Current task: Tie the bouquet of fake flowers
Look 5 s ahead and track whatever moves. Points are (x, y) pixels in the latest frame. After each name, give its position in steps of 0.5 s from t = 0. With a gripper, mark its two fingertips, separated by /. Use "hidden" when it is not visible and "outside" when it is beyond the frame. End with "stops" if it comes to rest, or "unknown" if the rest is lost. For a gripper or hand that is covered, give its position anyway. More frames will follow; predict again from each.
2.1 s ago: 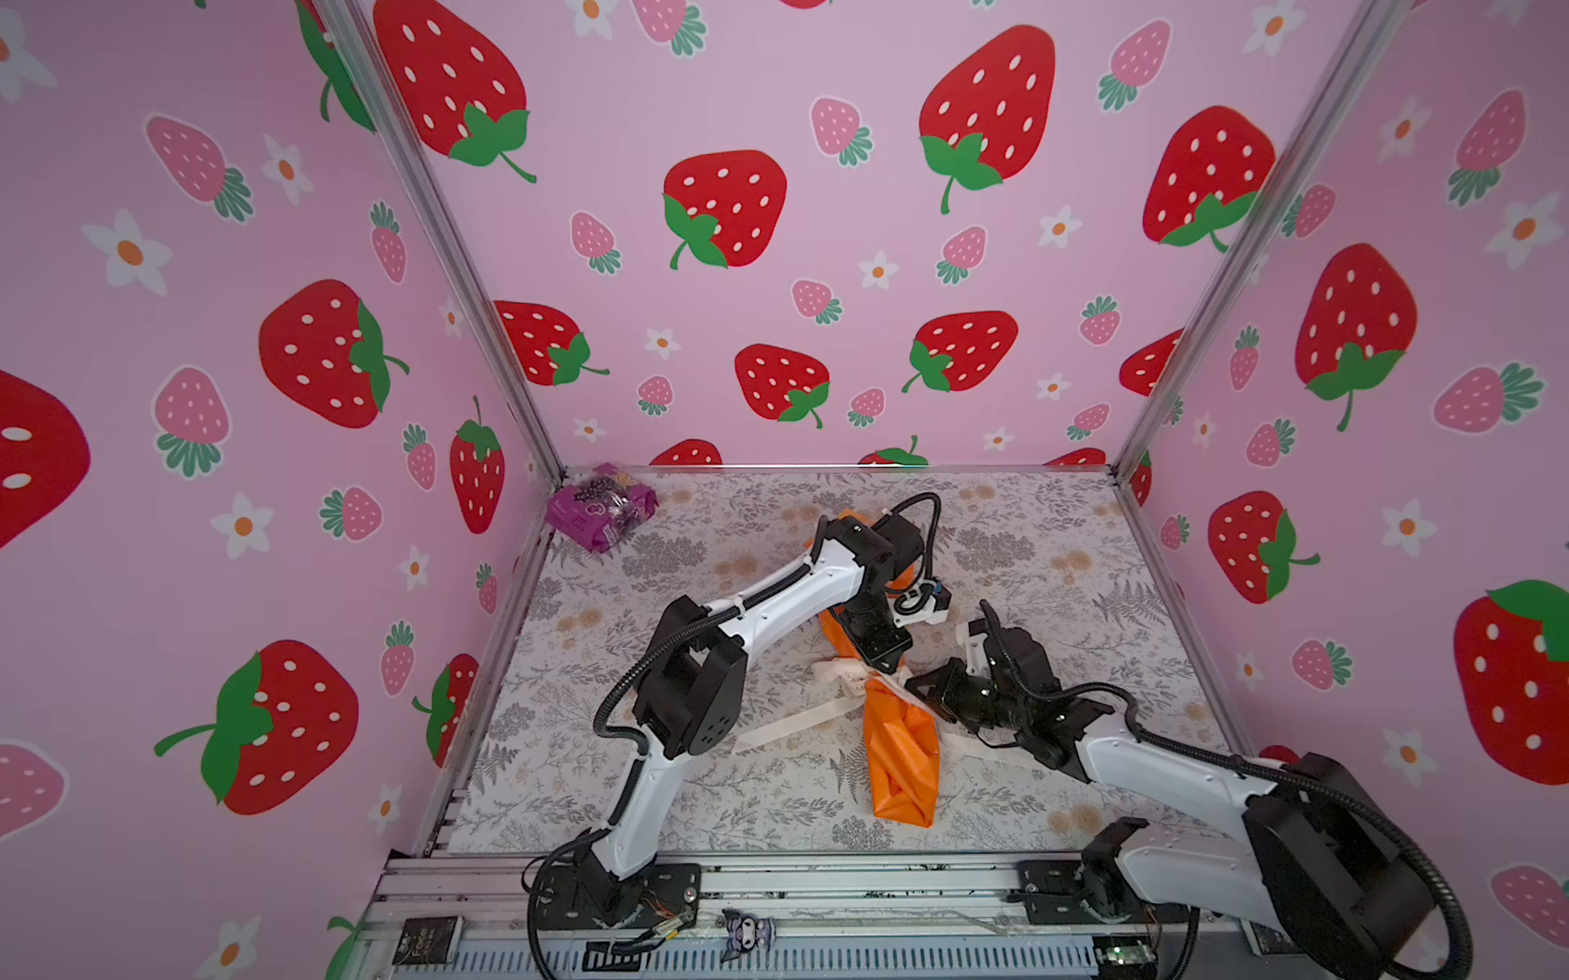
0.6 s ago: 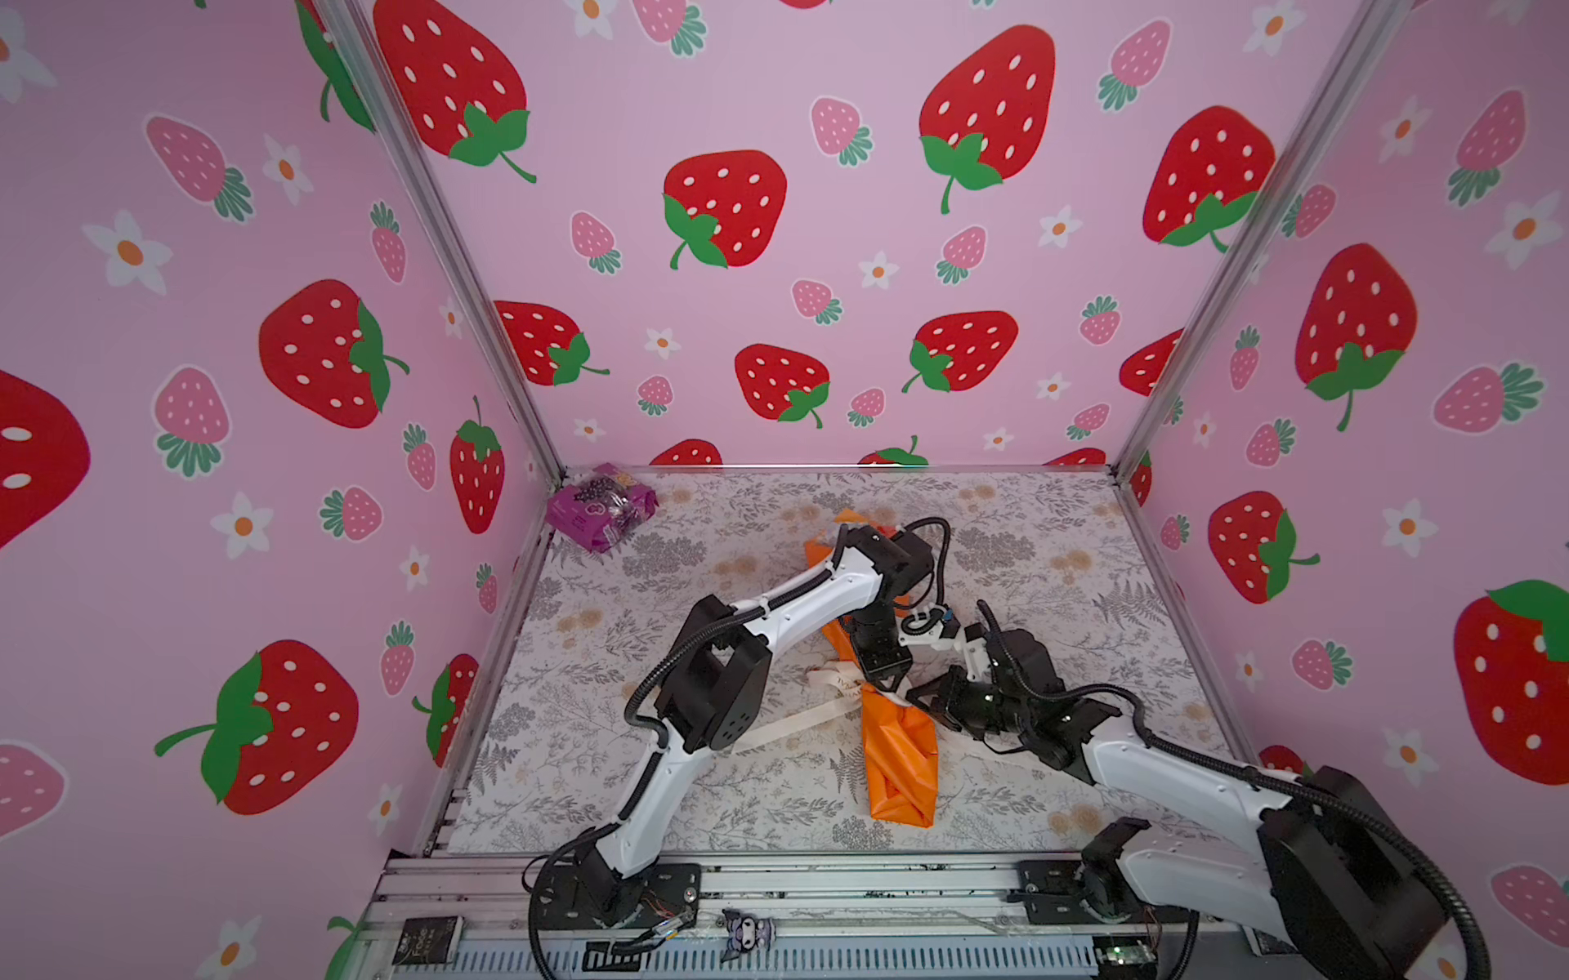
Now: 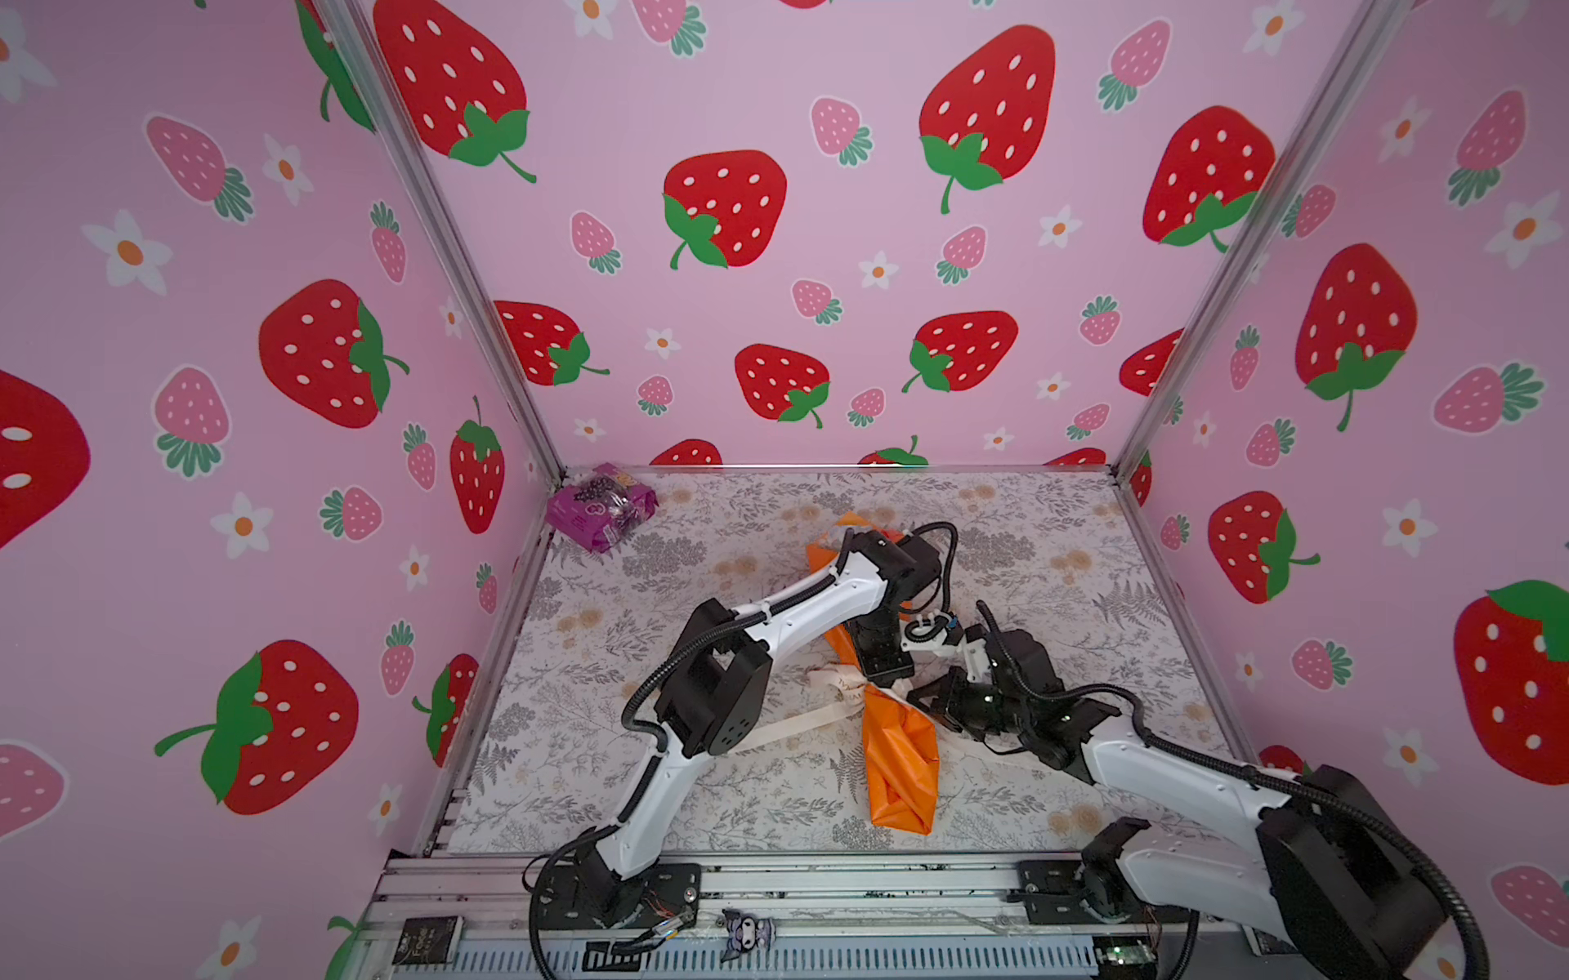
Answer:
left gripper: (880, 688)/(892, 686) (878, 681)/(892, 679) (878, 693)/(891, 691) (876, 700)/(888, 697) (873, 693)/(887, 691) (875, 688)/(890, 686) (883, 691)/(895, 686) (887, 695)/(899, 690) (887, 678)/(900, 673) (887, 655)/(902, 651) (890, 641)/(903, 635)
right gripper: (907, 693)/(912, 701) (907, 693)/(912, 701) (905, 695)/(910, 702) (906, 694)/(911, 702) (907, 693)/(912, 701) (907, 698)/(912, 706) (907, 698)/(912, 706) (907, 698)/(912, 706) (911, 680)/(916, 688) (916, 658)/(921, 667) (924, 641)/(929, 650)

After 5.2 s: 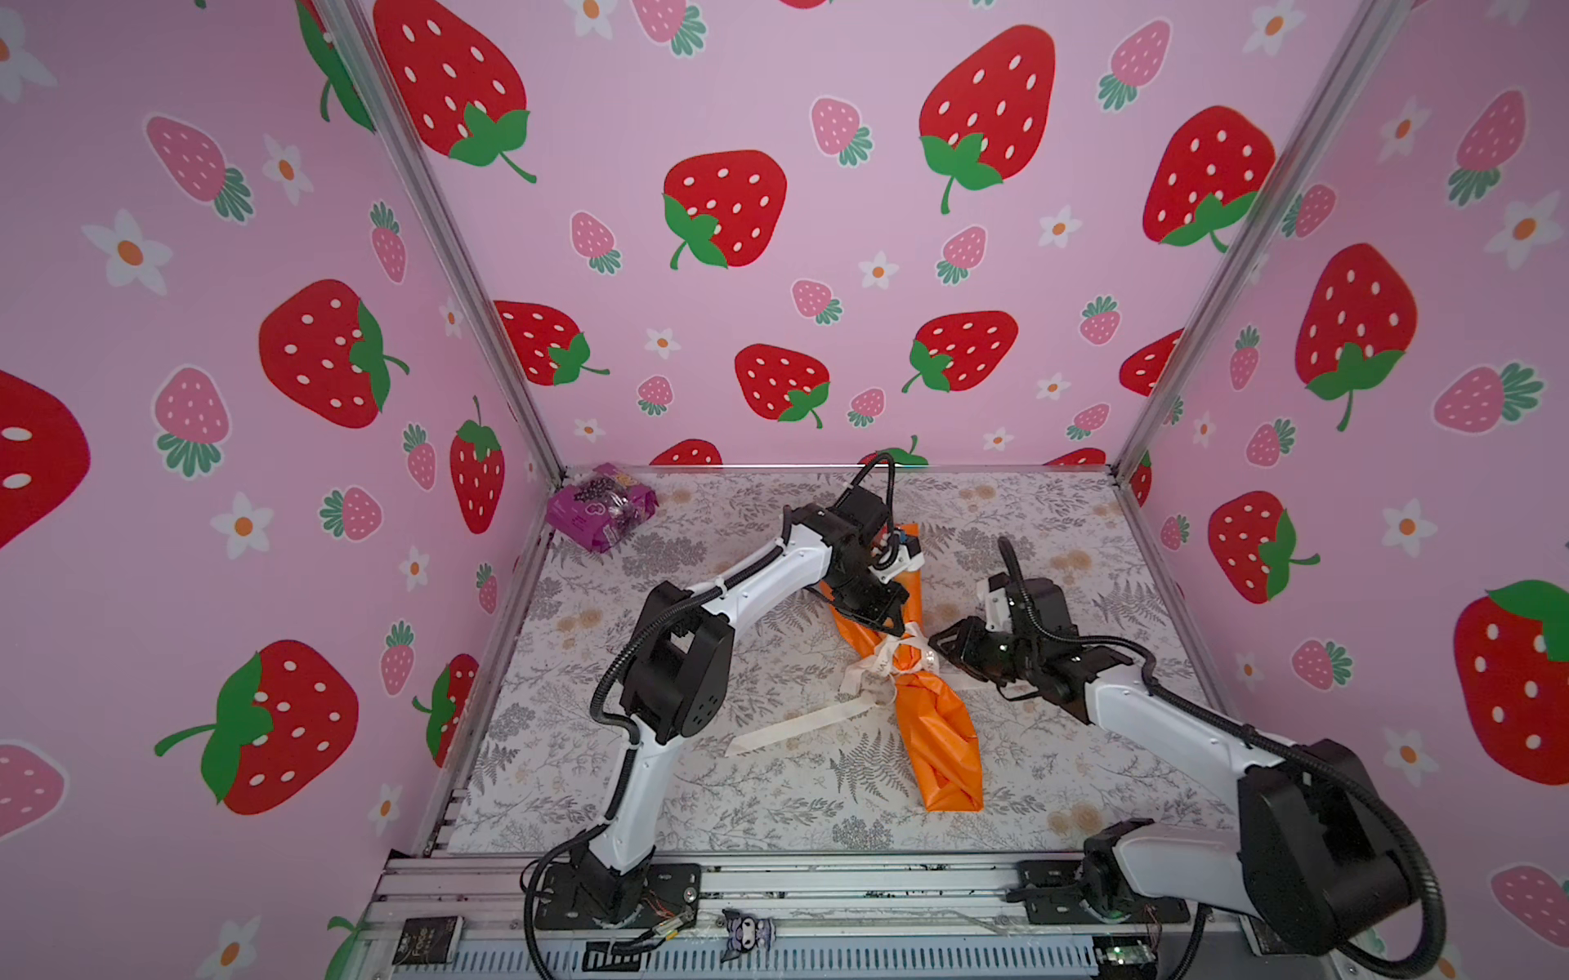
cream ribbon: (868, 684) (865, 684) (865, 684) (865, 684) (865, 684) (865, 684) (865, 685) (879, 683) (892, 677) stops
right gripper: (929, 637)/(934, 647) (910, 644)/(917, 659) (843, 674)/(853, 696) (841, 694)/(849, 710) (834, 697)/(841, 711) (843, 691)/(849, 708) (888, 671)/(894, 685) (936, 684)/(941, 695) (960, 703)/(964, 713) (976, 708)/(978, 718) (974, 708)/(976, 718)

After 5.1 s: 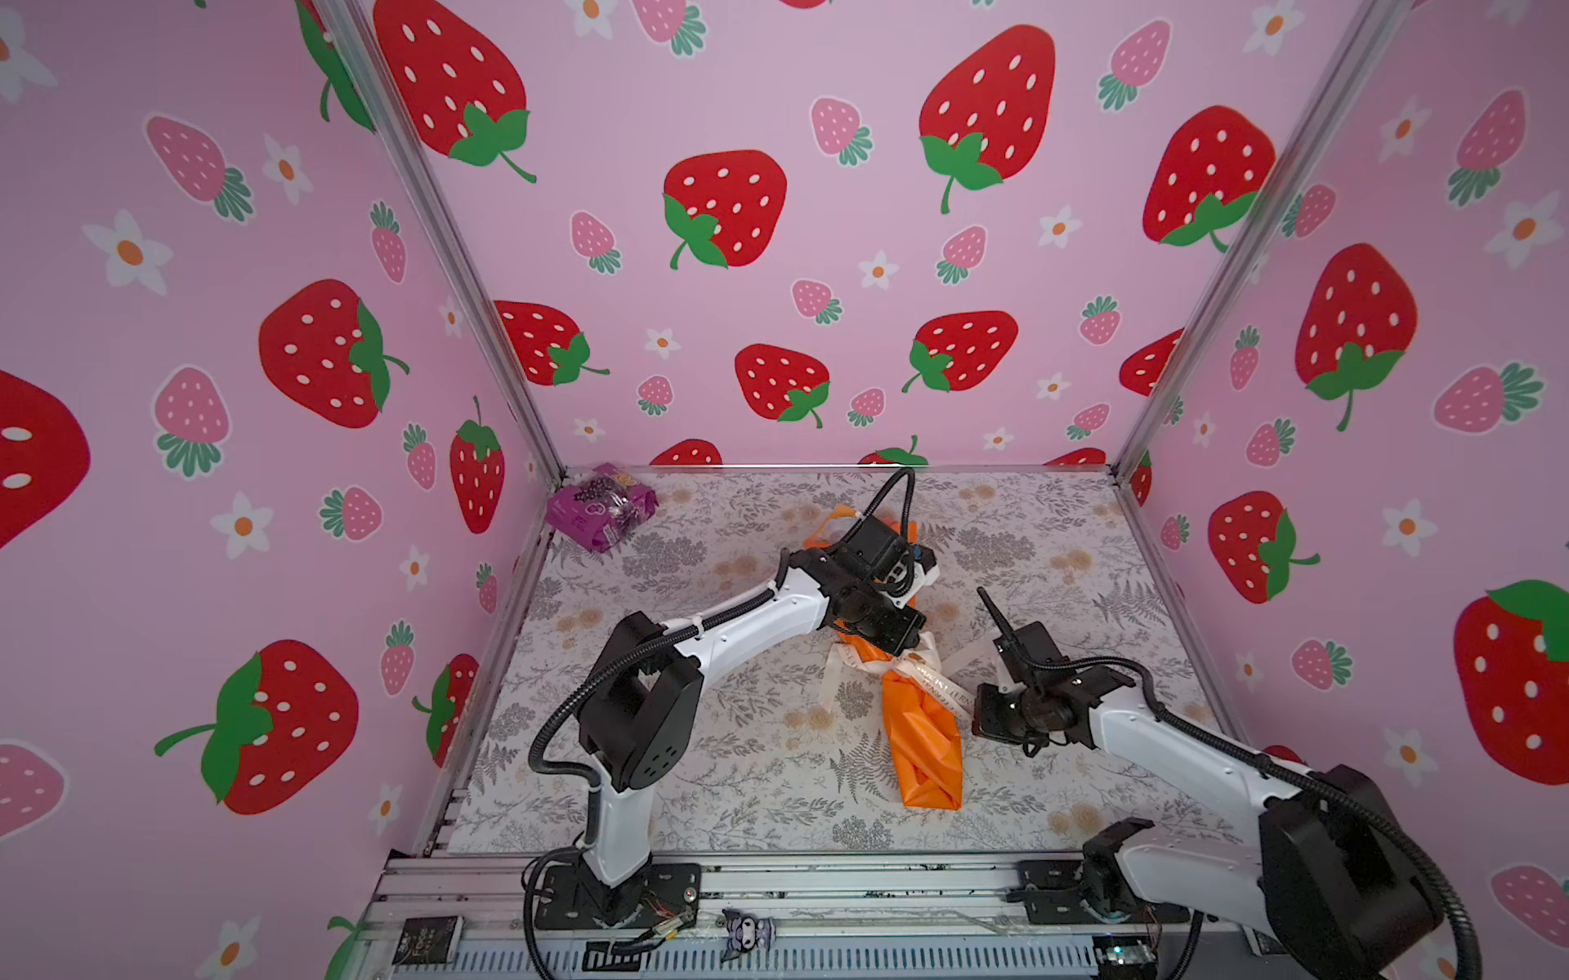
left gripper: (905, 654)/(919, 644) (917, 661)/(929, 654) (920, 664)/(932, 657) (919, 665)/(931, 658) (887, 663)/(900, 654) (855, 662)/(867, 652) (848, 664)/(860, 654) (848, 664)/(860, 654) (851, 671)/(863, 661) (864, 682)/(876, 671) (873, 687)/(885, 675)
right gripper: (973, 708)/(976, 718) (971, 706)/(973, 715) (967, 706)/(969, 715) (964, 706)/(966, 715) (966, 704)/(968, 714) (968, 701)/(970, 711) (953, 675)/(960, 687) (908, 698)/(915, 708) stops

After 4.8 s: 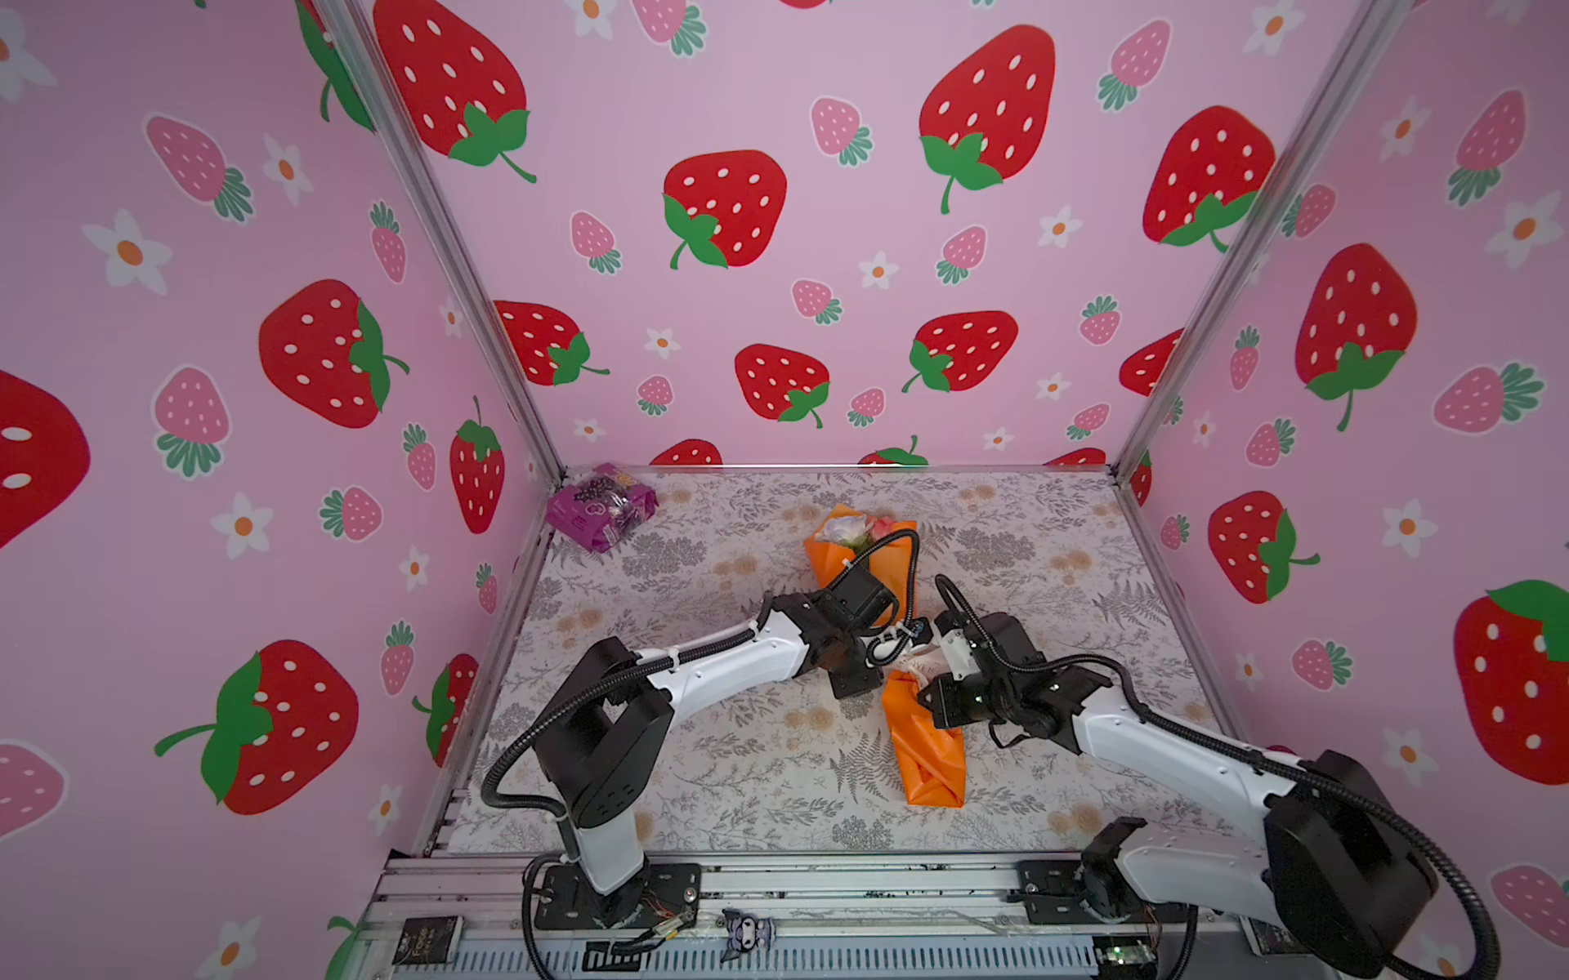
left gripper: (870, 688)/(883, 676) (875, 686)/(887, 674) (878, 691)/(890, 679) (878, 688)/(890, 675) (874, 691)/(886, 679) (869, 697)/(883, 685) (836, 692)/(851, 680) (821, 693)/(835, 681) (798, 693)/(813, 679) stops
right gripper: (917, 693)/(924, 703) (917, 693)/(924, 703) (917, 693)/(924, 703) (925, 690)/(931, 700) (920, 688)/(927, 698) (940, 688)/(946, 698) (950, 690)/(955, 700) (952, 685)/(957, 695) (957, 676)/(962, 686) (964, 668)/(969, 678) (966, 664)/(971, 674)

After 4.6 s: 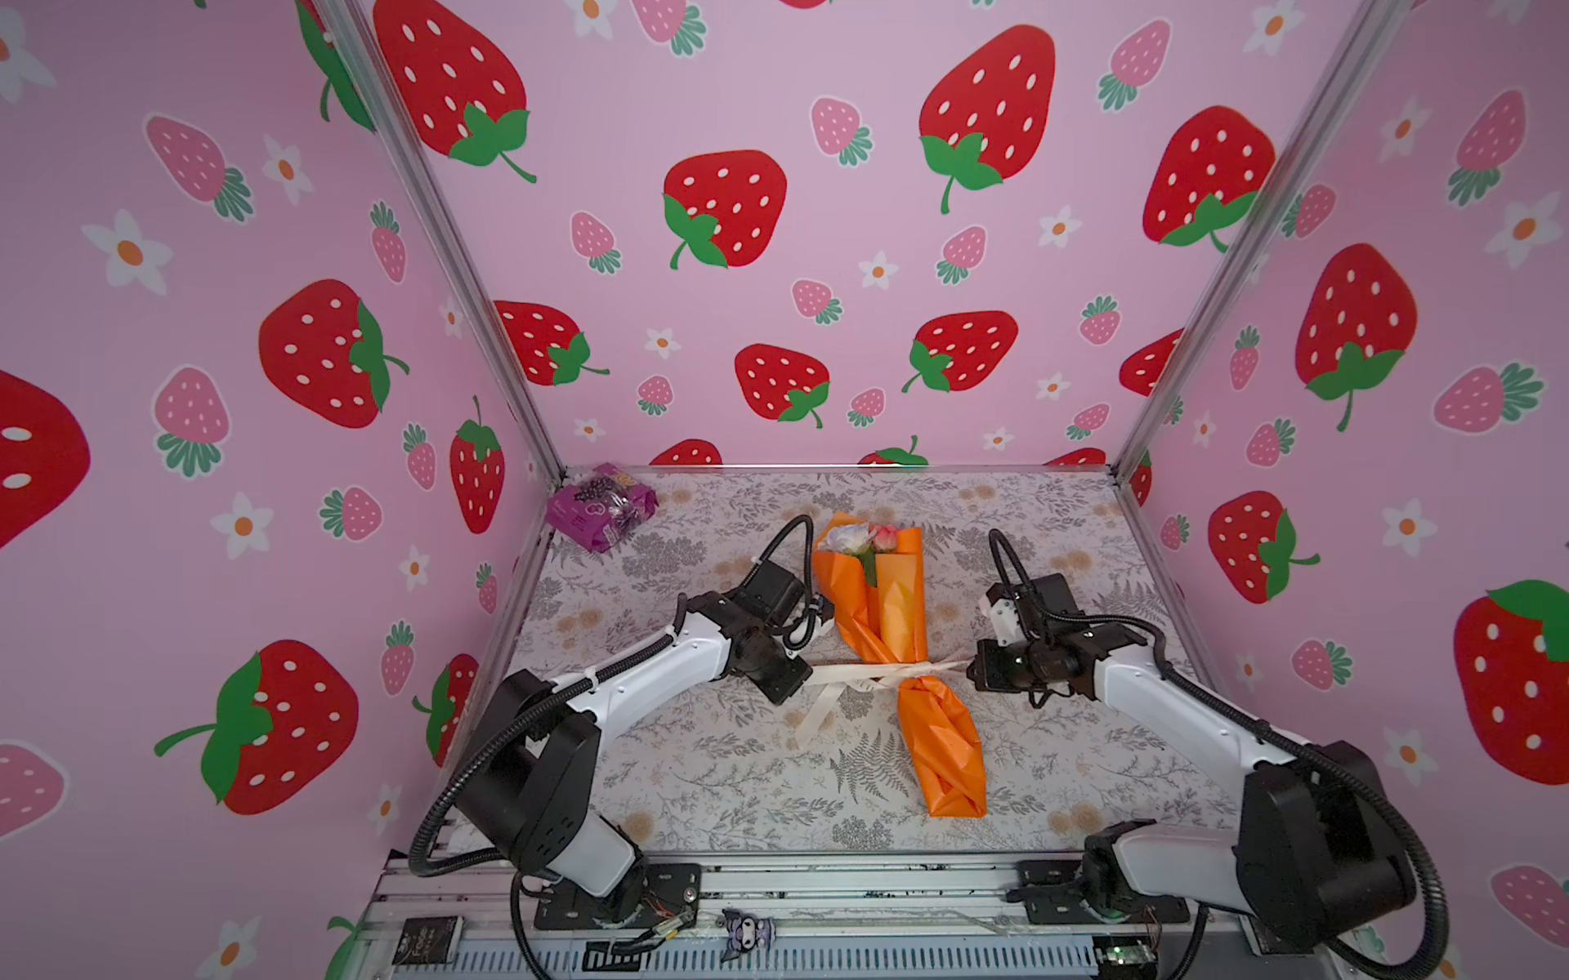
left gripper: (792, 693)/(807, 679) (794, 699)/(807, 686) (795, 706)/(808, 693) (795, 709)/(807, 697) (804, 700)/(817, 689) (850, 688)/(864, 677) (883, 683)/(897, 670) (892, 681)/(907, 669) (890, 679)/(905, 669) stops
right gripper: (966, 666)/(971, 676) (966, 664)/(971, 674) (966, 661)/(971, 671) (966, 659)/(971, 669) (961, 659)/(966, 669) (953, 663)/(958, 673) (953, 654)/(962, 667) (958, 637)/(972, 653) (954, 639)/(964, 649) (1008, 620)/(1015, 630) (984, 636)/(991, 646)

